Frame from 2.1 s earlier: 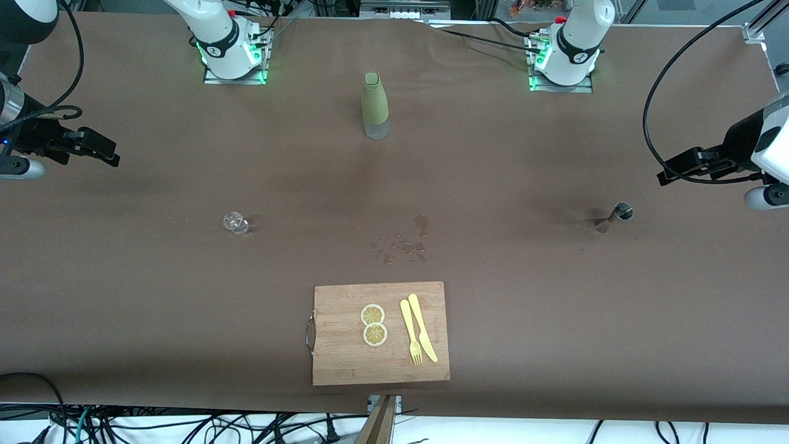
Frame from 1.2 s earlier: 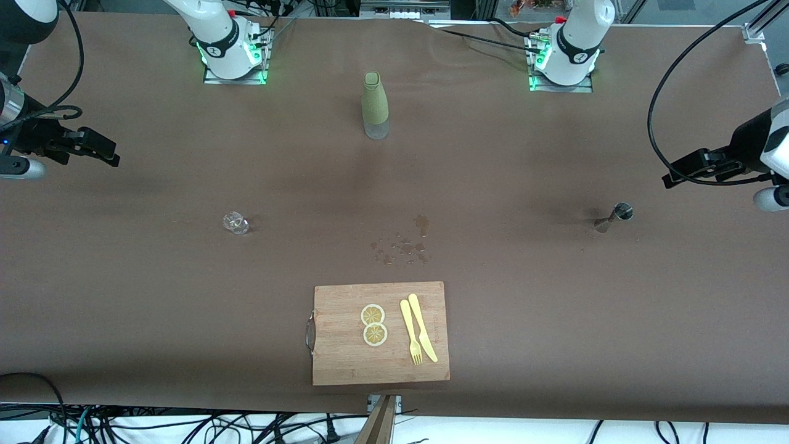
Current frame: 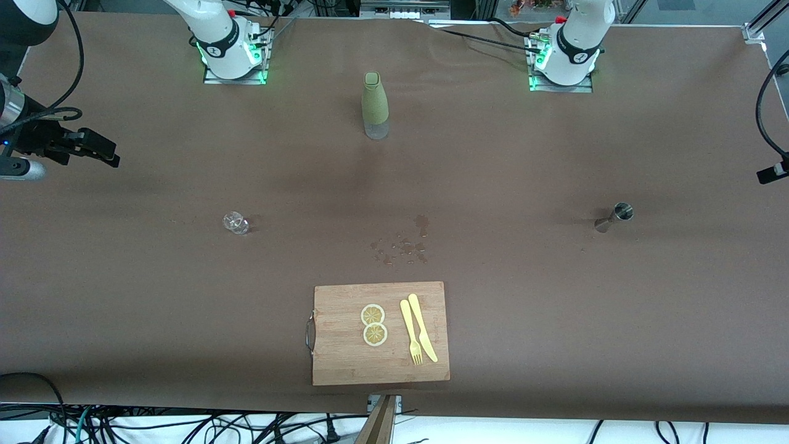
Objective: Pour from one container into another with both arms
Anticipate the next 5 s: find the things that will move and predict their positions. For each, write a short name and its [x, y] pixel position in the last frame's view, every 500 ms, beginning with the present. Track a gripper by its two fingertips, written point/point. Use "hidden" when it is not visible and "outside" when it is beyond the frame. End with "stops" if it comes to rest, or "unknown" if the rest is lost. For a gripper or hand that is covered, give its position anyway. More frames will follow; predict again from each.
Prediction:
robot's left gripper: [759, 179]/outside [767, 189]/[786, 206] [753, 177]/[764, 206] [739, 172]/[742, 208] [717, 161]/[719, 200] [676, 181]/[679, 218] [648, 195]/[653, 228] [631, 201]/[636, 233] [618, 205]/[622, 237] [612, 206]/[615, 237] [609, 206]/[611, 236]
robot's right gripper: [69, 161]/[115, 163] [69, 161]/[115, 164] [69, 161]/[115, 164] [72, 159]/[118, 162] [87, 179]/[126, 165] [124, 207]/[147, 179] [158, 233]/[164, 197] [193, 245]/[194, 212] [228, 241]/[227, 210] [240, 239]/[238, 209] [250, 233]/[247, 209]

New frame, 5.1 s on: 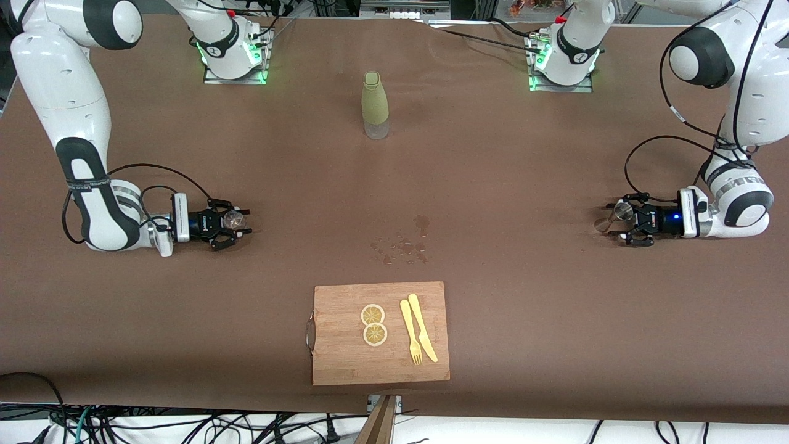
small clear glass: [235, 222] [233, 220] [259, 232] [301, 248] [352, 257] [401, 251] [420, 238] stops
metal jigger: [614, 218] [614, 218] [612, 219] [596, 227] [554, 243] [496, 255] [457, 250] [444, 248] stops
robot's left gripper: [608, 207]/[610, 233] [604, 213]/[605, 225] [604, 216]/[604, 222] [593, 224]/[593, 231] [541, 243]/[541, 251] [490, 253]/[490, 261] [449, 247]/[449, 255] [437, 245]/[437, 253] stops
robot's right gripper: [251, 230]/[249, 211] [255, 221]/[255, 215] [280, 228]/[279, 223] [326, 249]/[326, 244] [372, 270]/[373, 265] [414, 266]/[416, 261] [435, 252]/[437, 248] [433, 257]/[435, 252] [434, 256]/[435, 252] [431, 260]/[432, 256] [429, 261]/[430, 257]

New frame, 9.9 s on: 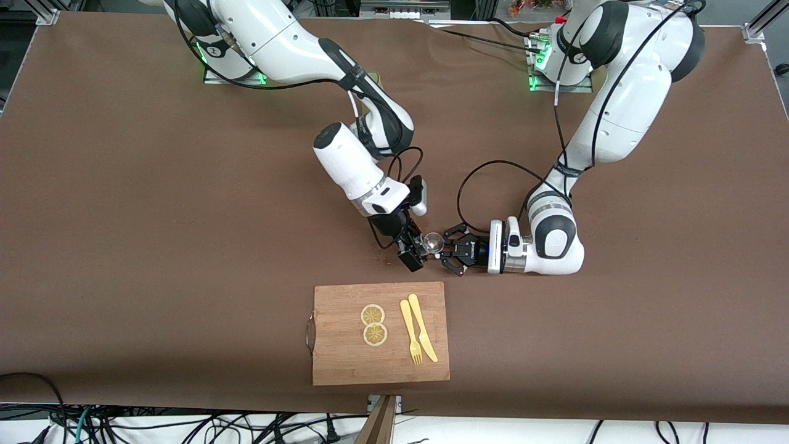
small clear glass: [423, 245] [418, 248] [411, 251] [373, 271] [317, 277] [256, 273] [240, 254] [237, 246] stops
metal jigger: [432, 245] [432, 245] [443, 248] [495, 250] [558, 238] [616, 218] [607, 204] stops
robot's left gripper: [425, 244]/[425, 251] [425, 244]/[425, 251] [434, 244]/[433, 252] [476, 249]/[475, 256] [561, 241]/[562, 248] [610, 215]/[610, 222] [598, 202]/[597, 209] [595, 201]/[594, 208] [592, 201]/[591, 207] [604, 197]/[603, 219] [654, 191]/[651, 222]
robot's right gripper: [427, 268]/[427, 264] [423, 270]/[424, 267] [417, 273]/[418, 269] [387, 289]/[390, 285] [349, 295]/[350, 289] [281, 282]/[282, 276] [263, 258]/[264, 254] [259, 250]/[259, 245] [254, 256]/[256, 234] [229, 251]/[230, 220] [204, 244]/[203, 212]

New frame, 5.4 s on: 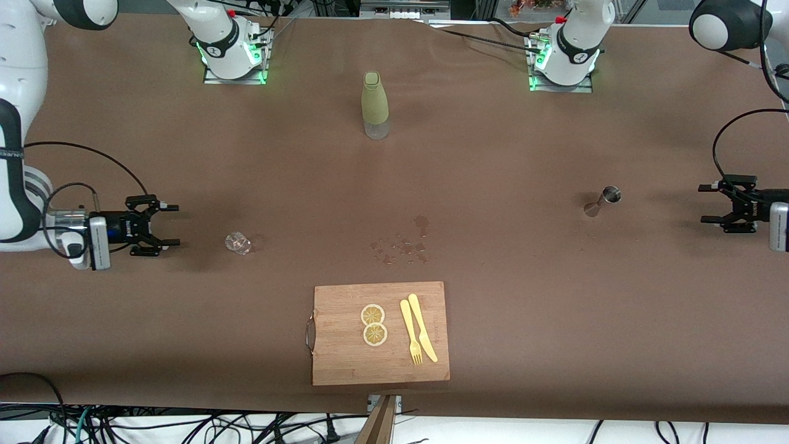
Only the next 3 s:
robot's left gripper: [698, 190]/[700, 218] [715, 199]/[734, 223] [755, 211]/outside [726, 204]/[773, 203] [694, 185]/[739, 181] [685, 174]/[735, 171] [684, 174]/[734, 171]
robot's right gripper: [181, 240]/[180, 209] [142, 220]/[153, 194] [88, 187]/[121, 171] [81, 167]/[126, 162] [73, 156]/[118, 159] stops

